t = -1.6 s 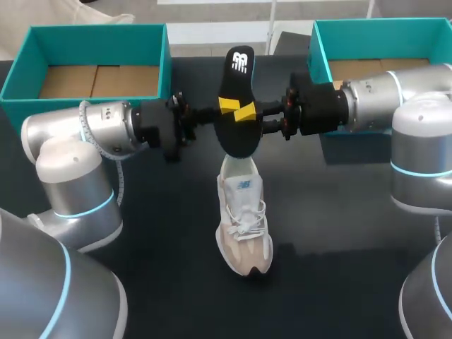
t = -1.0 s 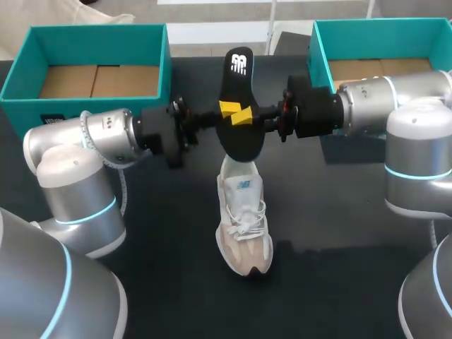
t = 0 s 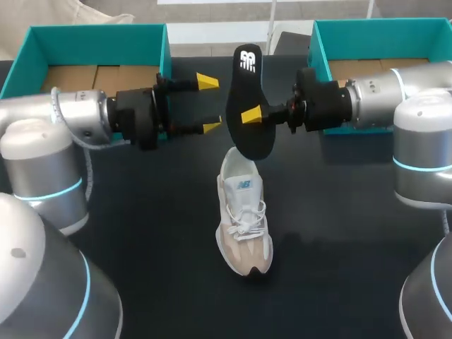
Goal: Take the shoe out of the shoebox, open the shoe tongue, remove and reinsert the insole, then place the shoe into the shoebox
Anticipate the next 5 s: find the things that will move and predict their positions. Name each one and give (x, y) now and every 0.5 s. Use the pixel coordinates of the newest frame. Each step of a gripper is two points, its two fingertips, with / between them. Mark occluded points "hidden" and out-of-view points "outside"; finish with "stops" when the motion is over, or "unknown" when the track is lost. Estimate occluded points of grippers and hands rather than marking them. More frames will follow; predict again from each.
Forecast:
black insole: (250, 104) (252, 98) (255, 92) (245, 92) (240, 99) (238, 111) (236, 123) (234, 133) (235, 145) (236, 156) (237, 158)
robot's left gripper: (218, 89)/(220, 120) (189, 91)/(186, 135) (187, 98)/(181, 141) (192, 135)/(182, 173) (196, 156)/(189, 192) (201, 157)/(196, 192) (213, 154)/(207, 189) (215, 156)/(211, 190) stops
robot's right gripper: (241, 124)/(242, 125) (248, 118)/(248, 118) (248, 119)/(248, 119) (238, 126)/(238, 125) (237, 128)/(237, 127) (235, 143)/(235, 142) (230, 148)/(230, 148) (227, 159)/(227, 159) (229, 172)/(229, 171) (229, 183)/(229, 183) (232, 186)/(232, 186)

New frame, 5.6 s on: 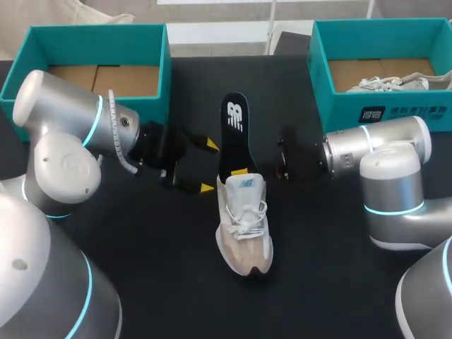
black insole: (239, 157) (240, 161) (240, 176) (239, 177) (240, 183) (243, 191) (241, 201) (243, 206) (244, 207) (243, 216) (245, 216)
robot's right gripper: (232, 180)/(232, 177) (238, 175)/(238, 175) (236, 191)/(236, 190) (239, 171)/(239, 169) (237, 186)/(237, 186) (237, 184)/(237, 183) (236, 178)/(236, 178) (234, 193)/(235, 192) (236, 174)/(237, 173) (233, 190)/(233, 190) (231, 184)/(232, 183)

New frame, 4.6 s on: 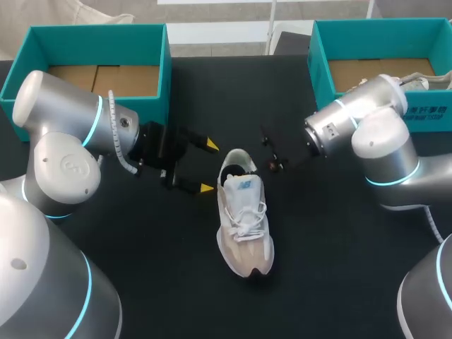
robot's left gripper: (215, 156)/(211, 190) (215, 156)/(211, 190) (215, 156)/(211, 190) (215, 156)/(211, 190) (207, 151)/(199, 186) (181, 130)/(173, 166) (164, 116)/(158, 152) stops
robot's right gripper: (232, 192)/(232, 192) (231, 182)/(232, 180) (227, 162)/(228, 160) (243, 140)/(246, 139) (254, 149)/(254, 149) (252, 153)/(252, 153) (255, 161)/(255, 161) (247, 164)/(247, 164) (240, 166)/(240, 166) (232, 182)/(232, 182) (238, 192)/(238, 192)

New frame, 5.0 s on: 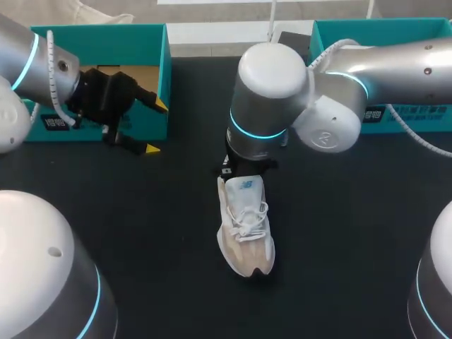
robot's right gripper: (238, 192)/(238, 192) (240, 191)/(240, 191) (244, 181)/(244, 181) (240, 186)/(240, 186) (236, 193)/(236, 193) (235, 197)/(247, 196) (224, 196)/(260, 191) (223, 194)/(260, 189) (227, 184)/(264, 179) (240, 195)/(247, 194) (243, 198)/(248, 198)

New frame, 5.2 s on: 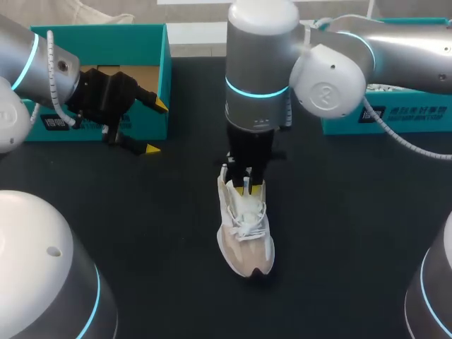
white and beige sneaker: (245, 214) (245, 214) (245, 214) (245, 214) (245, 214) (244, 214) (241, 202) (262, 154) (288, 116) (319, 84) (350, 53)
robot's right gripper: (242, 196)/(249, 195) (241, 186)/(256, 182) (240, 169)/(266, 145) (236, 161)/(248, 129) (241, 172)/(241, 142) (242, 174)/(241, 154) (241, 169)/(242, 165) (254, 117)/(254, 112) (278, 70)/(278, 65) (293, 56)/(294, 51) (359, 21)/(360, 17)

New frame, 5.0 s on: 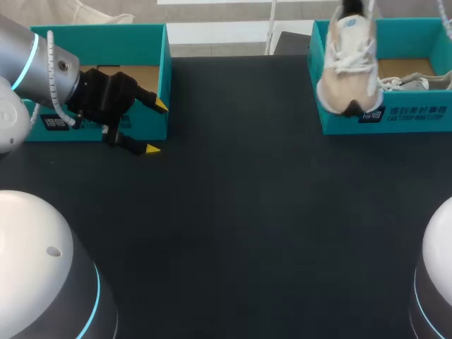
white and beige sneaker: (350, 53) (379, 44) (408, 34) (436, 24) (440, 20) (423, 19) (408, 12) (402, 4) (394, 17) (391, 31) (388, 45)
robot's right gripper: (359, 21)/(360, 17) (376, 13)/(377, 9) (384, 11)/(385, 7) (431, 3)/outside outside outside outside outside outside (445, 33)/(450, 32) (441, 45)/(446, 44)

